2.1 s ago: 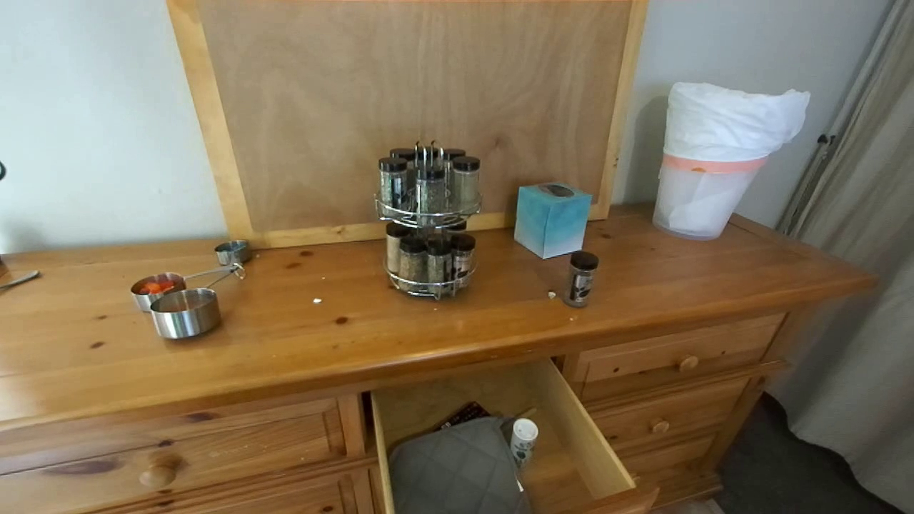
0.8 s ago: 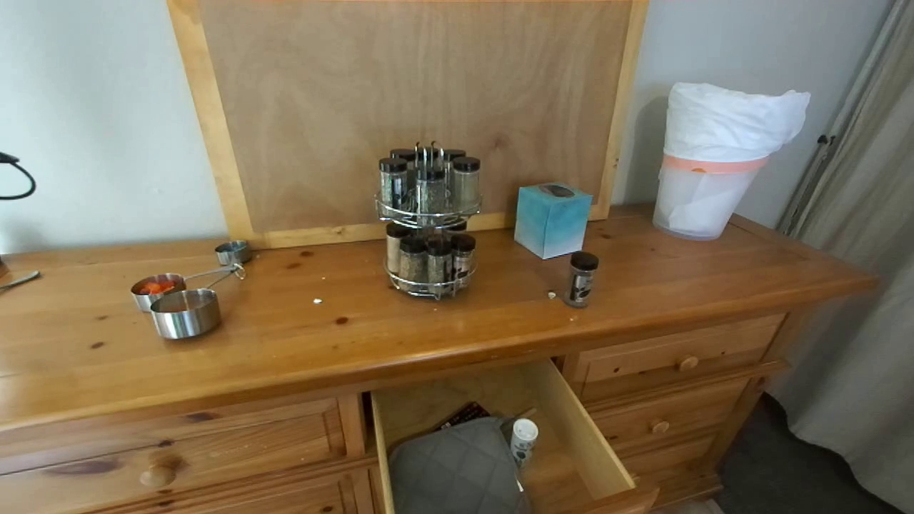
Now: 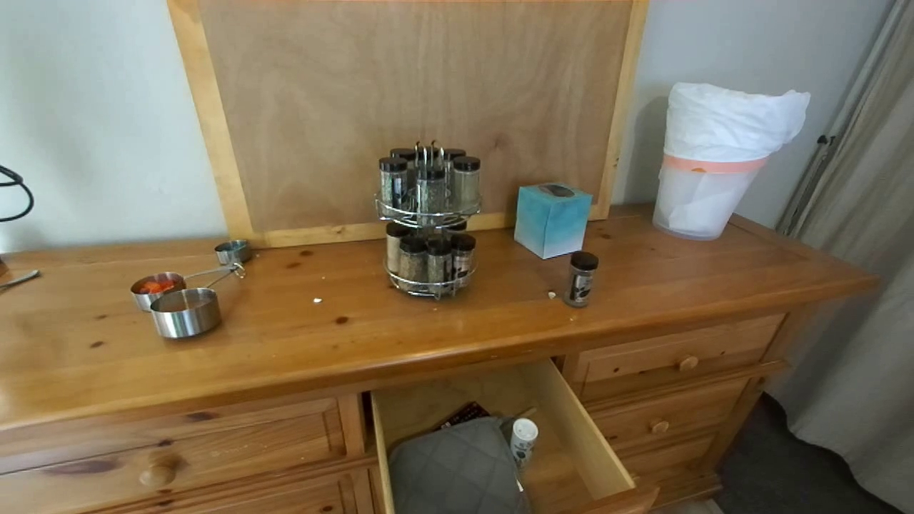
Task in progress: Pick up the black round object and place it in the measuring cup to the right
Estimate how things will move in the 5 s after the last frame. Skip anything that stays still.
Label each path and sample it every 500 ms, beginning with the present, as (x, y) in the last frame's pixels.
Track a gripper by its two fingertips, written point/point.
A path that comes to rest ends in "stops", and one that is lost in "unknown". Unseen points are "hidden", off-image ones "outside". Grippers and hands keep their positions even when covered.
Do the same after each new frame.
black round object: hidden hidden hidden hidden hidden hidden hidden hidden (26, 172) (39, 182) (61, 192)
gripper: outside outside (5, 249)/outside (7, 250)/outside outside outside outside (30, 180)/outside (49, 172)/(18, 175) (72, 185)/(40, 188) (70, 190)/(39, 193)

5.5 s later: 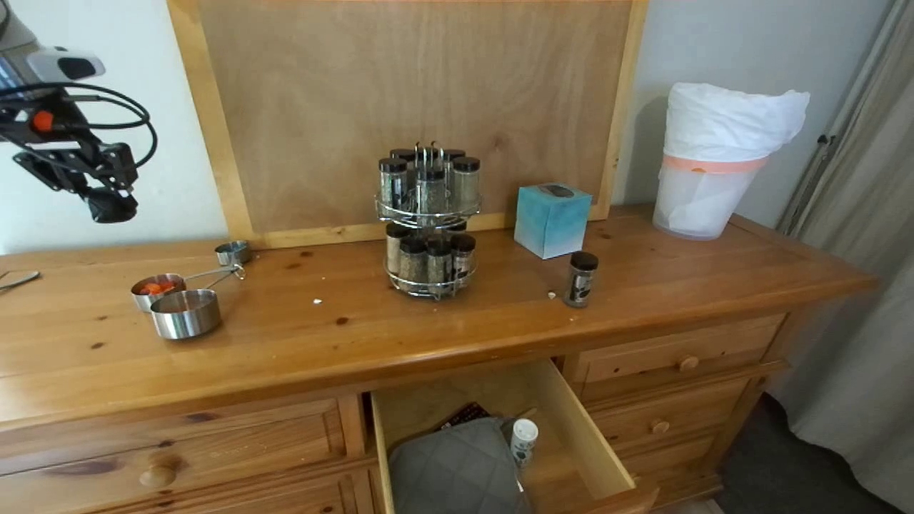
black round object: (111, 206) (132, 237) (152, 269) (169, 290) (174, 298) (174, 298) (174, 296) (178, 303) stops
gripper: (133, 208)/(105, 210) (168, 245)/(141, 246) (174, 273)/(148, 271) (192, 292)/(167, 288) (194, 298)/(171, 293) (194, 301)/(170, 297) (194, 293)/(170, 289) (201, 284)/(164, 276) (198, 289)/(151, 281) (179, 239)/(126, 233) (154, 180)/(77, 169)

